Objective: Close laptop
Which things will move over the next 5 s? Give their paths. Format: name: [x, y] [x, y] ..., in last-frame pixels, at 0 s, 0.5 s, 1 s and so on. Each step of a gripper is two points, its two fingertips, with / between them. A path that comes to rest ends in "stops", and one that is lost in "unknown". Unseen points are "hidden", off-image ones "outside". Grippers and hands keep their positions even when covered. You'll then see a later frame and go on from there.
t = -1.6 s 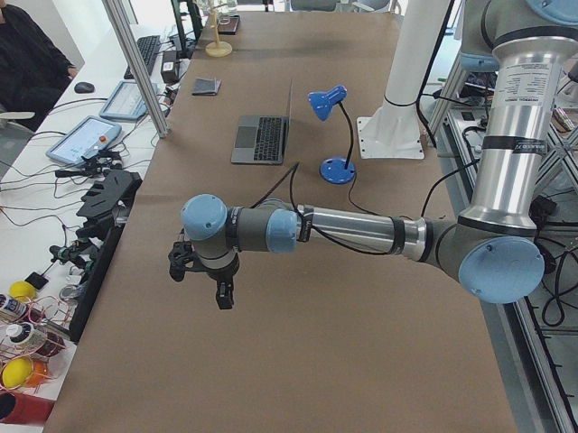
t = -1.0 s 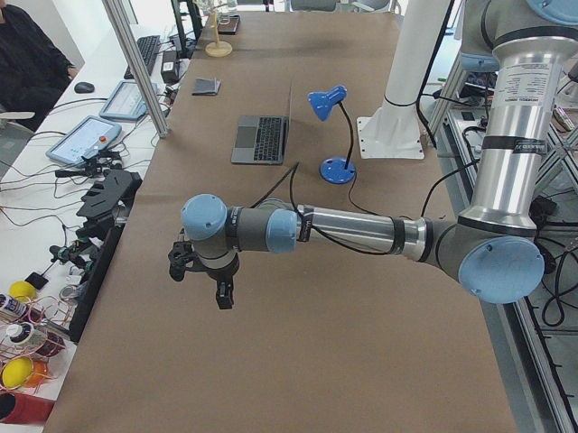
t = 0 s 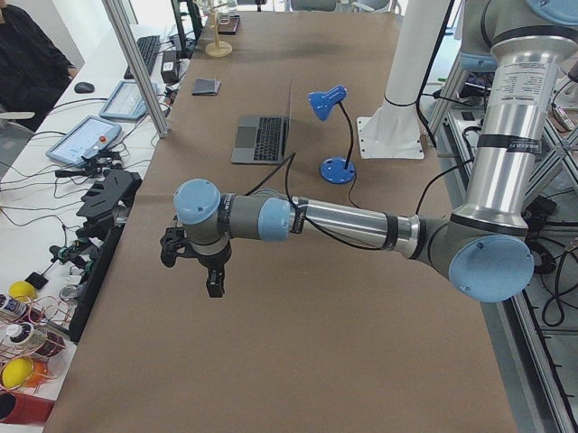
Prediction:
robot's left gripper: [220, 291]/[224, 259] [210, 266]/[214, 235] [217, 220]/[218, 193] [235, 178]/[233, 154] [252, 155]/[249, 136] [271, 144]/[271, 144] [294, 145]/[294, 145] [305, 146]/[305, 146] [311, 142]/[311, 142] [313, 137]/[313, 137] [310, 133]/[310, 133]
robot's right gripper: [260, 13]/[263, 6] [254, 23]/[256, 17] [255, 32]/[258, 28] [272, 46]/[274, 44] [286, 60]/[288, 60] [302, 66]/[302, 66] [312, 74]/[312, 74] [317, 82]/[317, 82] [317, 87]/[317, 87] [310, 97]/[310, 97] [303, 101]/[303, 101]

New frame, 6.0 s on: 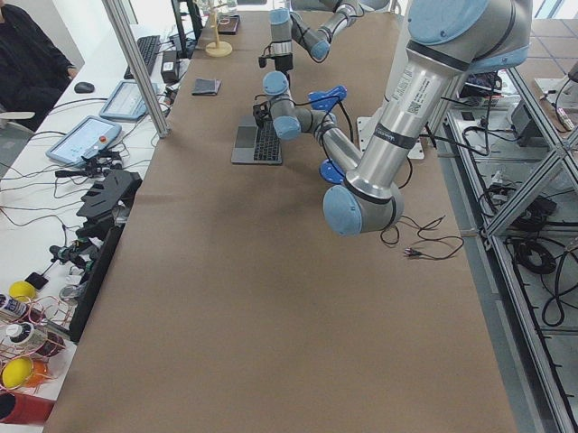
robot's left gripper: [288, 132]/[288, 132] [280, 129]/[280, 129] [268, 131]/[268, 131] [254, 138]/[254, 138] [249, 143]/[249, 143] [249, 146]/[249, 146] [249, 149]/[249, 149] [248, 146]/[248, 146] [248, 142]/[247, 138] [237, 149]/[235, 130] [228, 185]/[229, 164]
robot's right gripper: [287, 103]/[287, 103] [274, 101]/[274, 101] [265, 106]/[265, 106] [259, 110]/[259, 110] [255, 114]/[255, 114] [249, 120]/[249, 120] [249, 122]/[249, 122] [246, 120]/[246, 120] [244, 104]/[245, 103] [242, 67]/[247, 60] [252, 40]/[255, 32]

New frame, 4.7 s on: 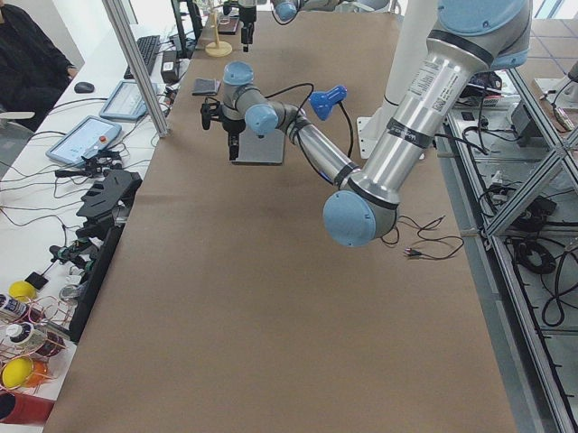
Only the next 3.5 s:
robot's left gripper: [232, 160]/[231, 140] [226, 206]/[228, 183] [231, 239]/[235, 213] [236, 261]/[239, 234] [244, 292]/[247, 261] [248, 311]/[249, 279] stops
robot's right gripper: [246, 53]/[250, 45] [255, 37]/[257, 29] [256, 36]/[258, 27] [267, 23]/[265, 15] [280, 15]/[279, 8] [280, 10]/[279, 3] stops

